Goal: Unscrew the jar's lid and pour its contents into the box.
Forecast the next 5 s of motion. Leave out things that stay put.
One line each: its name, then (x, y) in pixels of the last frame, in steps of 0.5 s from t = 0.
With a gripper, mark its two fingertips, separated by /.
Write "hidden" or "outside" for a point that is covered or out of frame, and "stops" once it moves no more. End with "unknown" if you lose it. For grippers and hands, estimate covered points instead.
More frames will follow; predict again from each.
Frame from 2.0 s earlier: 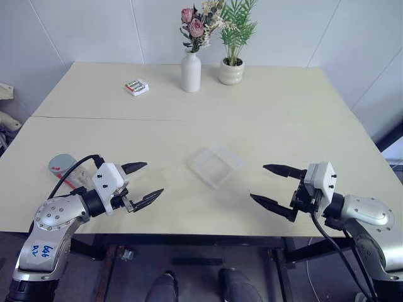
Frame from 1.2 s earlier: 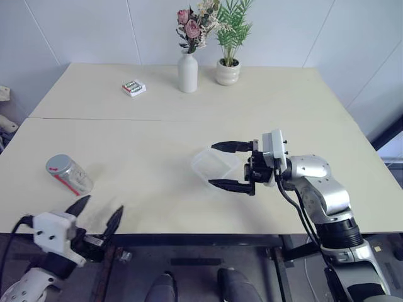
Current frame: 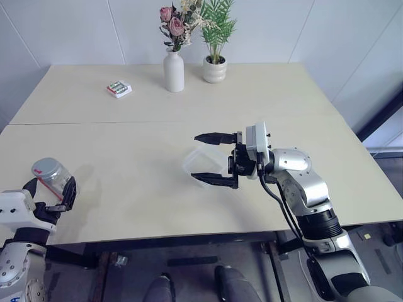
silver jar with red stripe: (55, 180) (54, 182) (52, 182) (51, 182) (50, 182) (60, 179) (116, 165) (159, 165) (175, 171) (177, 170) (178, 169)
round gray lid with red mark: (45, 167) (39, 171) (38, 172) (38, 172) (39, 171) (51, 168) (110, 152) (155, 152) (172, 158) (175, 157) (176, 156)
left gripper: (37, 178)/(73, 176) (32, 194)/(69, 191) (27, 181)/(64, 183) (29, 177)/(63, 181) (37, 175)/(63, 179) (51, 171)/(75, 175) (110, 158)/(129, 166) (155, 156)/(170, 170) (171, 161)/(184, 177) (173, 160)/(186, 176) (174, 158)/(187, 175)
right gripper: (194, 138)/(191, 174) (196, 138)/(191, 174) (195, 138)/(190, 174) (195, 137)/(190, 173) (195, 137)/(190, 172) (194, 148)/(195, 188) (202, 145)/(199, 182) (194, 130)/(184, 164) (179, 136)/(168, 167) (176, 140)/(165, 167) (174, 142)/(165, 166)

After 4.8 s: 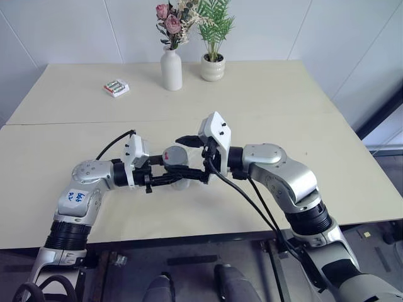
silver jar with red stripe: (178, 169) (179, 168) (182, 173) (185, 177) (183, 178) (180, 177) (181, 175) (181, 173) (180, 172) (179, 173) (177, 175)
round gray lid with red mark: (175, 157) (176, 155) (180, 159) (183, 164) (181, 164) (178, 162) (178, 160) (179, 158) (178, 158) (176, 159) (175, 161)
left gripper: (174, 159)/(186, 176) (175, 157)/(188, 174) (178, 161)/(190, 180) (181, 165)/(192, 186) (180, 166)/(191, 186) (177, 164)/(190, 184) (177, 162)/(190, 182) (178, 160)/(191, 180) (177, 160)/(190, 180) (175, 161)/(189, 181) (174, 163)/(187, 182)
right gripper: (175, 141)/(164, 167) (173, 143)/(166, 164) (174, 148)/(173, 172) (176, 153)/(180, 180) (175, 146)/(183, 179) (170, 142)/(178, 179) (168, 143)/(170, 177) (169, 141)/(166, 172) (174, 139)/(170, 170) (179, 138)/(175, 169) (183, 137)/(180, 168)

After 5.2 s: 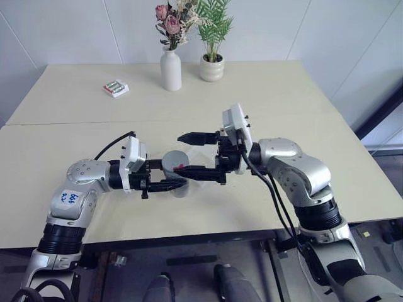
right gripper: (177, 139)/(173, 171) (173, 140)/(168, 170) (168, 141)/(162, 169) (178, 140)/(171, 168) (212, 131)/(204, 153) (191, 130)/(187, 158) (178, 135)/(173, 164) (175, 137)/(169, 166) (171, 140)/(166, 167) (176, 138)/(171, 166) (181, 137)/(176, 165)

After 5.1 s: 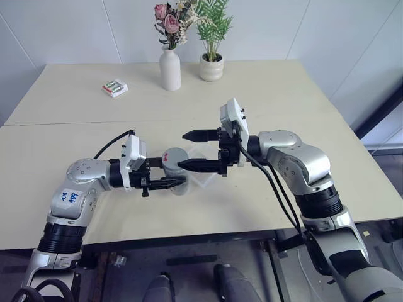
silver jar with red stripe: (178, 173) (178, 173) (178, 173) (178, 173) (178, 173) (176, 172) (174, 169) (173, 165) (176, 175) (177, 179) (177, 179)
round gray lid with red mark: (175, 159) (175, 159) (176, 159) (175, 158) (175, 157) (172, 155) (170, 152) (169, 149) (175, 159) (176, 163) (176, 163)
left gripper: (174, 162)/(187, 181) (174, 162)/(187, 181) (174, 162)/(187, 181) (174, 162)/(187, 181) (174, 161)/(187, 180) (172, 160)/(184, 179) (169, 157)/(182, 176) (168, 154)/(182, 173) (173, 164)/(185, 183) (175, 169)/(186, 187) (175, 169)/(186, 187)
right gripper: (182, 137)/(177, 164) (177, 141)/(173, 168) (171, 145)/(167, 172) (168, 147)/(164, 172) (167, 148)/(163, 169) (164, 146)/(160, 166) (162, 143)/(158, 163) (161, 140)/(157, 161) (164, 143)/(160, 169) (166, 141)/(161, 170) (167, 144)/(163, 169)

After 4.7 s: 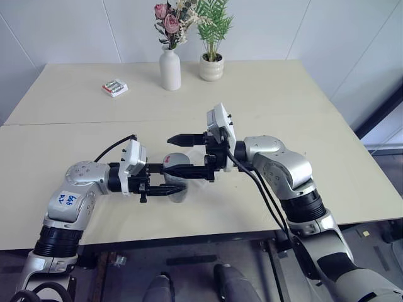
silver jar with red stripe: (177, 179) (177, 179) (177, 179) (176, 179) (170, 173) (166, 168) (167, 165) (167, 152) (175, 138) (190, 114) (204, 95)
round gray lid with red mark: (176, 163) (176, 163) (175, 159) (201, 123) (258, 123) (275, 151) (269, 162) (268, 163) (269, 164) (272, 165) (274, 165)
left gripper: (175, 169)/(186, 187) (175, 169)/(186, 187) (175, 169)/(186, 187) (174, 169)/(185, 187) (167, 163)/(179, 181) (163, 158)/(176, 176) (165, 155)/(178, 172) (164, 142)/(177, 159) (173, 129)/(185, 144) (190, 108)/(201, 116) (207, 93)/(216, 94)
right gripper: (167, 141)/(162, 170) (168, 147)/(164, 169) (167, 148)/(164, 166) (196, 112)/(189, 129) (258, 114)/(246, 125) (278, 143)/(264, 150) (275, 152)/(258, 160) (269, 146)/(256, 166) (262, 154)/(254, 182) (263, 161)/(253, 188) (265, 160)/(253, 184)

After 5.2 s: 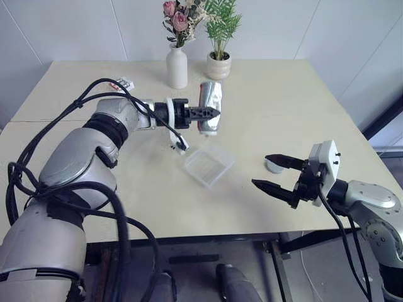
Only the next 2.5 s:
silver jar with red stripe: (210, 108) (213, 108) (178, 101) (103, 138) (86, 141) (81, 142)
small brown pellet: hidden (196, 168) (196, 167) (184, 166) stops
small brown pellet: hidden (208, 178) (207, 177) (196, 174) stops
left gripper: (215, 107)/(221, 113) (215, 108)/(223, 115) (172, 94)/(188, 105) (90, 133)/(112, 135) (73, 135)/(96, 137) (59, 141)/(90, 143)
right gripper: (264, 157)/(251, 180) (264, 154)/(251, 176) (256, 147)/(244, 171) (219, 130)/(210, 162) (212, 129)/(205, 162) (214, 132)/(206, 165)

